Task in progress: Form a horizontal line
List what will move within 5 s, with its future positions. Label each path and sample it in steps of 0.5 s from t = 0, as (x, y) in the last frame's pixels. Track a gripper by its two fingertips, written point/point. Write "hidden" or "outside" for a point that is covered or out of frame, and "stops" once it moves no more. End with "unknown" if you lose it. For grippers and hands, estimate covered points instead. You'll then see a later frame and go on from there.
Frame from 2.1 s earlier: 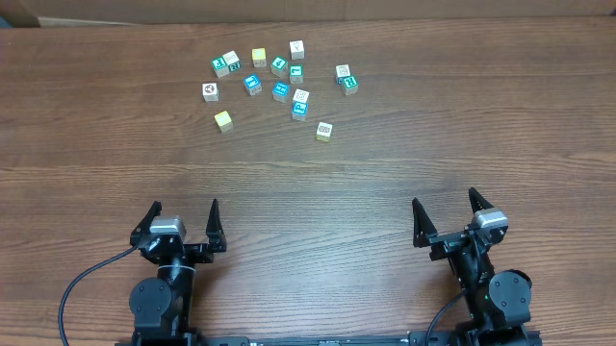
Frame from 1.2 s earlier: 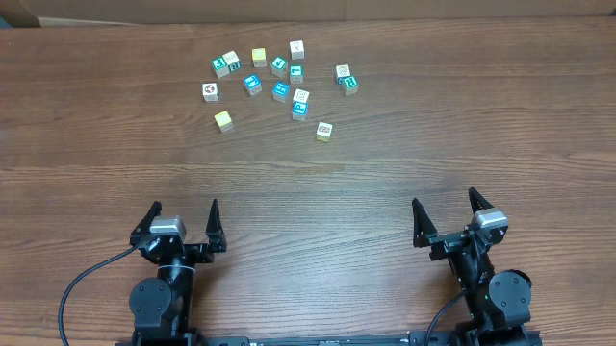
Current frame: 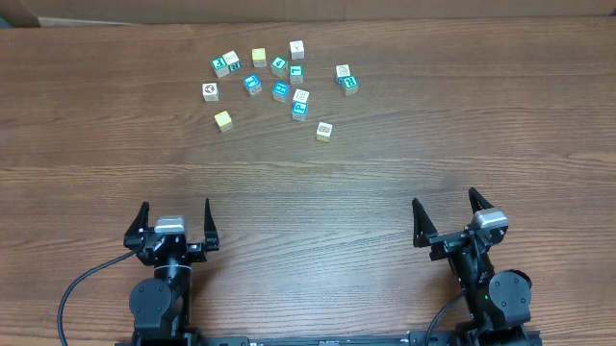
robot's left gripper: (149, 204)/(203, 202) (153, 187)/(213, 195) (102, 109)/(185, 130) (149, 25)/(211, 35) (192, 64)/(234, 64) (197, 125)/(225, 116) (206, 121)/(233, 112) (218, 127)/(239, 120) (219, 122)/(237, 116) (220, 119)/(233, 115) (221, 123)/(231, 120)

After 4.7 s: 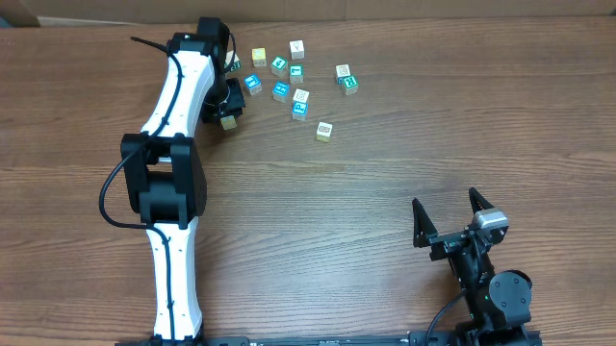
yellow-topped block: (227, 120) (226, 125) (234, 111) (271, 141) (293, 159) stops
robot's left gripper: (219, 120)/(234, 116) (221, 124)/(231, 121) (228, 113)/(241, 111) (264, 140)/(278, 138) (289, 163)/(298, 161) (286, 158)/(294, 157) stops

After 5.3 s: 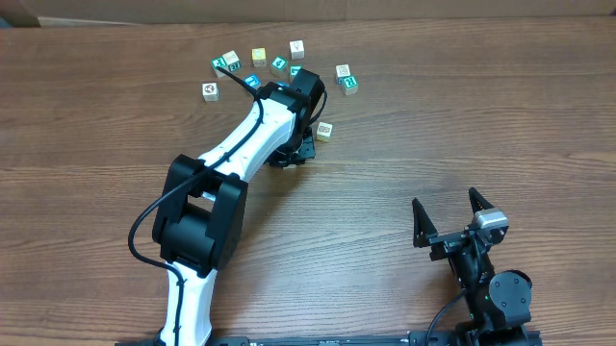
white picture block with yellow side: (324, 132) (324, 132) (324, 132) (324, 132) (324, 132) (324, 132) (324, 132) (321, 135) (318, 139) (313, 146) (310, 151)
robot's left gripper: (285, 161)/(292, 161) (284, 161)/(293, 161) (276, 163)/(298, 161) (281, 89)/(310, 85) (307, 118)/(333, 118) (309, 124)/(330, 124) (316, 126)/(331, 126) (317, 132)/(325, 132) (311, 137)/(319, 136) (305, 146)/(313, 145) (301, 144)/(319, 141)

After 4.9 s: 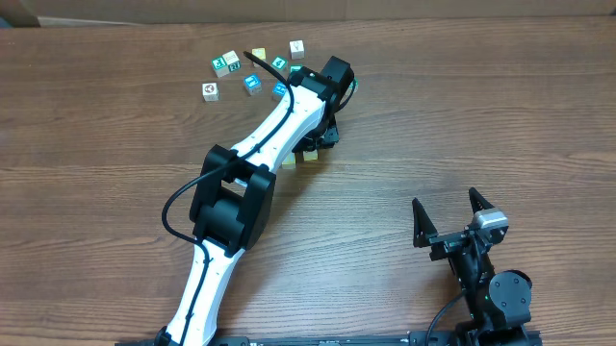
robot's left gripper: (301, 147)/(318, 144) (318, 115)/(319, 115) (323, 134)/(323, 134) (319, 137)/(319, 137) (316, 142)/(316, 142) (314, 146)/(314, 146) (314, 150)/(314, 150) (316, 142)/(316, 142) (299, 132)/(299, 132) (301, 139)/(301, 139) (300, 142)/(300, 142)

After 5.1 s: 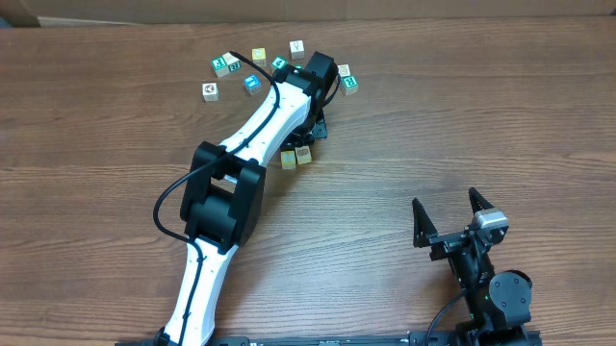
robot's left gripper: (300, 142)/(300, 142) (299, 143)/(299, 143) (299, 143)/(299, 143) (301, 139)/(301, 139) (314, 135)/(314, 135) (315, 148)/(315, 148) (315, 151)/(315, 151) (313, 154)/(314, 154) (313, 154)/(313, 154) (320, 139)/(321, 139) (310, 133)/(310, 133)

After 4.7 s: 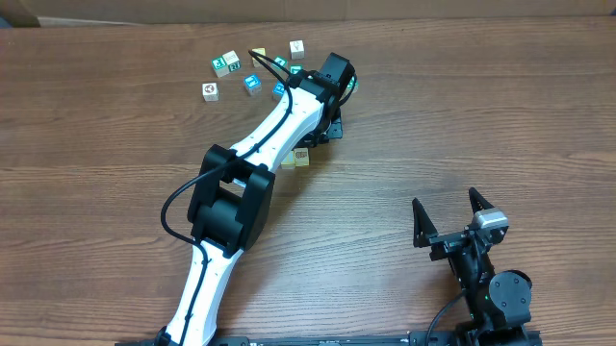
robot's left gripper: (316, 136)/(316, 136) (307, 133)/(307, 133) (303, 140)/(304, 140) (305, 143)/(305, 143) (303, 146)/(304, 146) (305, 140)/(305, 140) (304, 82)/(310, 81) (256, 15)/(282, 12) (272, 35)/(301, 35) (290, 65)/(311, 65) (286, 69)/(305, 68)

